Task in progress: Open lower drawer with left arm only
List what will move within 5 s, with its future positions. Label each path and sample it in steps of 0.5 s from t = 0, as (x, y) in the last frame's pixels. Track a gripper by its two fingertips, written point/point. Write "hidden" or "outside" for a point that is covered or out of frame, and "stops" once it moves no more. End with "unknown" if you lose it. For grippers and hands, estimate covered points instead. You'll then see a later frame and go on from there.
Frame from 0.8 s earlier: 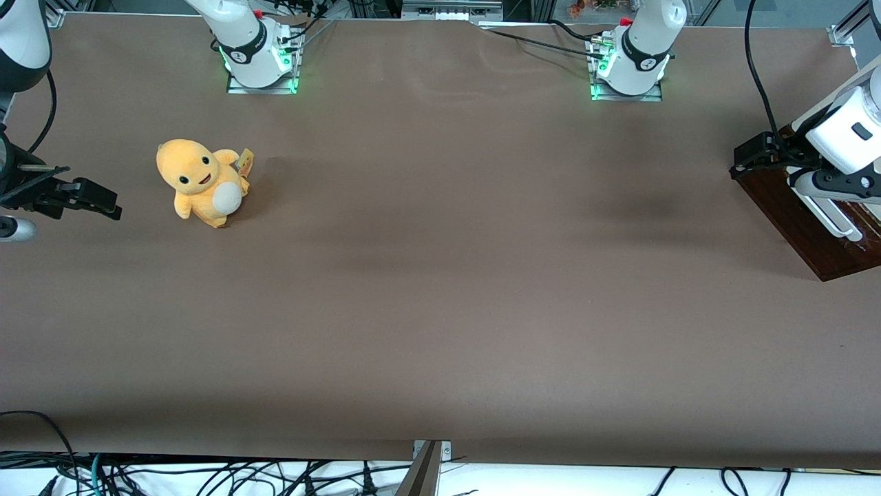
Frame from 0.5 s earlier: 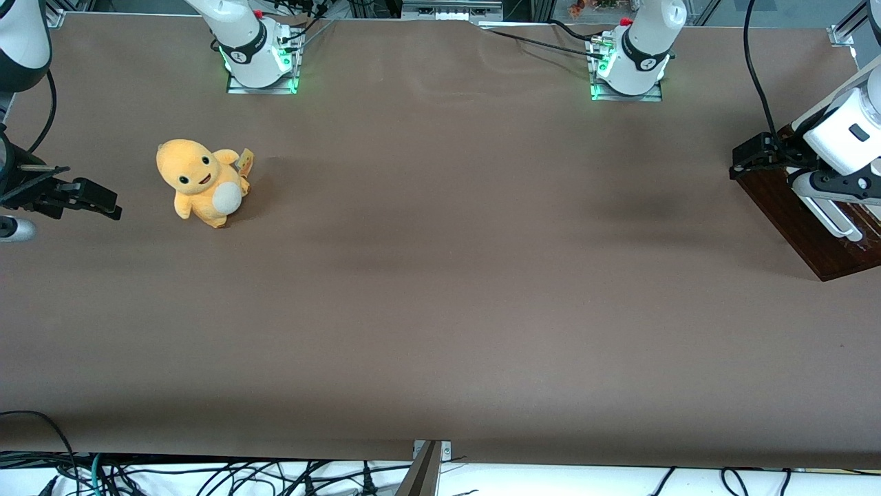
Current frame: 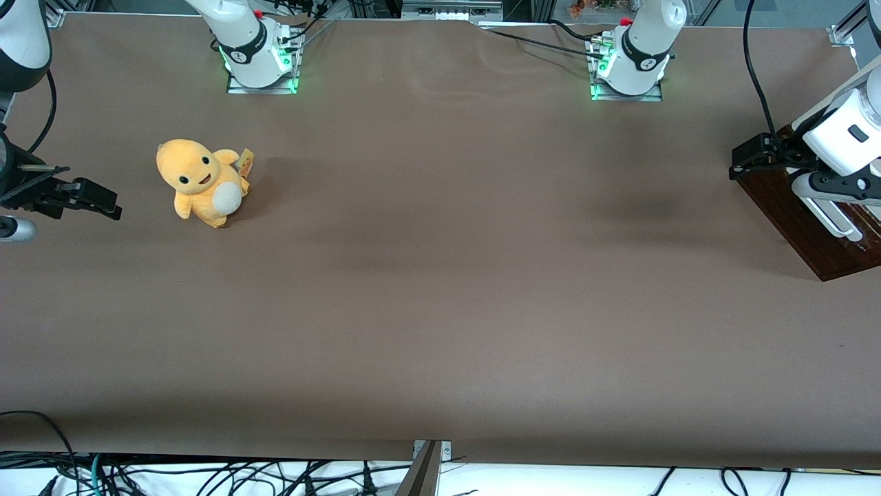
right gripper: (731, 174)/(734, 156) (731, 174)/(734, 156) (731, 174)/(734, 156) (731, 174)/(734, 156) (726, 174)/(730, 157) (733, 181)/(736, 165) (768, 202)/(768, 187) (804, 223)/(800, 209) (821, 230)/(816, 217) (826, 227)/(821, 216) (831, 225)/(826, 215)

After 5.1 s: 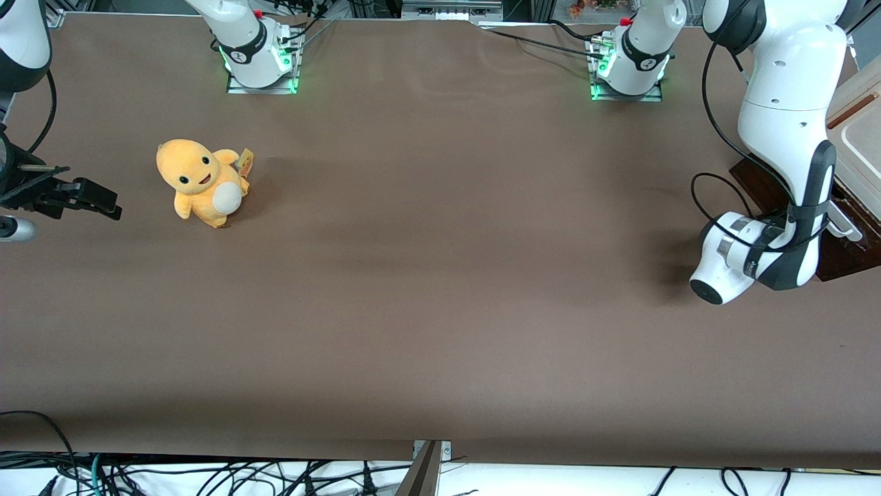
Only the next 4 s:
dark wooden lower drawer with white handle: (838, 208) (838, 208) (832, 209) (821, 212) stops
right gripper: (831, 225)/(827, 215) (830, 225)/(827, 216) (818, 227)/(816, 219) (798, 232)/(796, 224) (792, 237)/(789, 228) (785, 248)/(782, 234) (771, 238)/(770, 223) (756, 227)/(758, 212) (743, 219)/(749, 203)

